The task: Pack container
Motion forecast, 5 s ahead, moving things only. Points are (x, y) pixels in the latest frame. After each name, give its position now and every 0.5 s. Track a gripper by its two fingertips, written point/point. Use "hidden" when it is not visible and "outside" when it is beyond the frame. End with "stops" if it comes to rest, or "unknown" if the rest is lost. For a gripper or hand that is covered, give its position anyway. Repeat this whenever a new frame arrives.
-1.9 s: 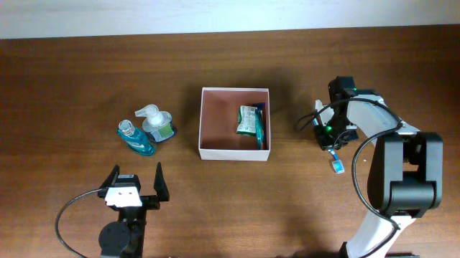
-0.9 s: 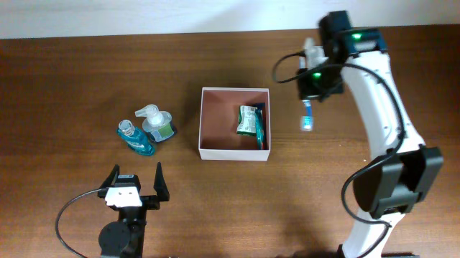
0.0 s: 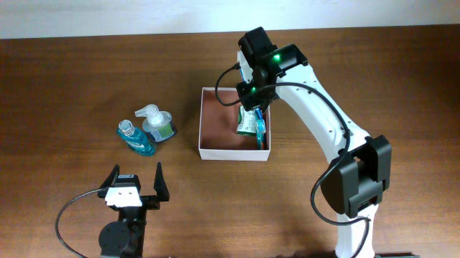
blue and white toothbrush: (252, 102) (253, 120) (250, 122) (246, 124) stops
robot's left gripper: (119, 166)/(158, 163) (119, 166)/(158, 163) (119, 166)/(158, 163) (119, 166)/(158, 163) (119, 166)/(158, 163) (119, 166)/(158, 163) (119, 166)/(158, 163) (115, 161)/(155, 159) (67, 147)/(118, 138) (90, 82)/(141, 85) (110, 105)/(147, 109)
robot's right gripper: (251, 102)/(251, 102) (250, 117)/(251, 117) (249, 122)/(251, 121) (253, 118)/(257, 116) (336, 63)/(373, 66) (385, 65)/(421, 78) stops

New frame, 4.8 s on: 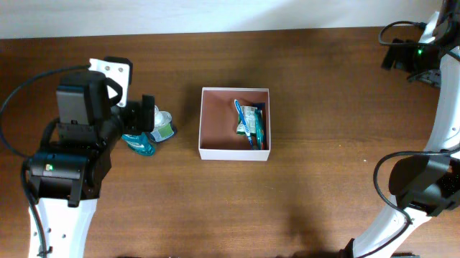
robot's left gripper: (104, 95)/(147, 100) (132, 114)/(158, 116) (115, 125)/(140, 123) (111, 123)/(140, 124) (118, 124)/(136, 125) (120, 124)/(133, 125) (117, 120)/(130, 121) (108, 116)/(131, 117) (114, 121)/(136, 123) (116, 128)/(136, 129) (118, 128)/(134, 129)

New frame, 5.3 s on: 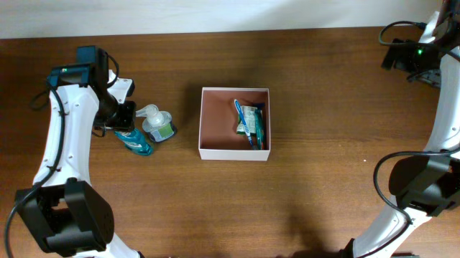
teal mouthwash bottle: (134, 139) (134, 139) (128, 128) (119, 110) (116, 107) (123, 106) (164, 100) (206, 93) (219, 91) stops
robot's left gripper: (120, 128)/(133, 129) (121, 128)/(131, 129) (115, 118)/(126, 119) (104, 99)/(116, 99) (106, 90)/(119, 91) (103, 95)/(116, 95) (152, 102)/(164, 103) (201, 67)/(212, 69) (214, 76)/(224, 76) (208, 72)/(218, 73) (211, 77)/(221, 76)

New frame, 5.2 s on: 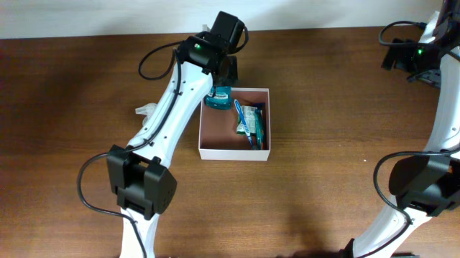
robot's left gripper: (212, 76)/(223, 76) (214, 74)/(224, 74) (209, 74)/(229, 72) (202, 60)/(226, 60) (125, 62)/(161, 57) (120, 90)/(159, 82) (135, 114)/(171, 105) (144, 128)/(168, 117) (149, 119)/(169, 105) (142, 113)/(159, 102) (146, 113)/(158, 105)

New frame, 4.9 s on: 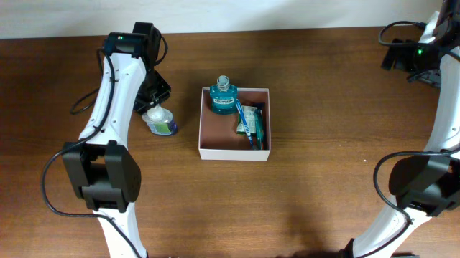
clear soap pump bottle: (158, 118) (158, 120) (157, 115) (155, 107) (162, 102) (194, 107) (209, 111) (211, 115) (210, 117) (209, 118) (210, 121)
robot's left gripper: (146, 113)/(158, 105) (148, 113)/(158, 106) (146, 104)/(157, 99) (140, 94)/(152, 89) (146, 83)/(159, 80) (187, 85)/(200, 88) (205, 86)/(217, 91) (209, 91)/(220, 96) (209, 94)/(220, 99) (209, 96)/(219, 100) (210, 102)/(219, 106)

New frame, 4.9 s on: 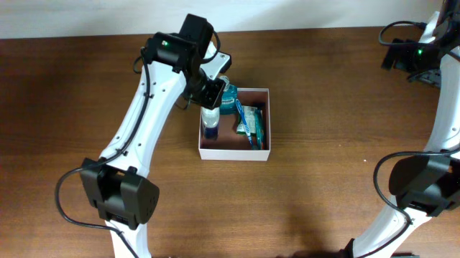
robot's left gripper: (210, 100)/(220, 104) (211, 106)/(220, 110) (210, 111)/(219, 114) (206, 111)/(223, 117) (207, 102)/(225, 108) (184, 77)/(206, 79) (106, 81)/(141, 68) stops
robot's right gripper: (384, 65)/(420, 78) (384, 65)/(420, 78) (384, 65)/(420, 78) (384, 65)/(420, 78) (384, 65)/(420, 78) (384, 65)/(420, 78) (384, 65)/(420, 78) (384, 65)/(420, 78) (384, 65)/(420, 78) (383, 66)/(419, 79) outside

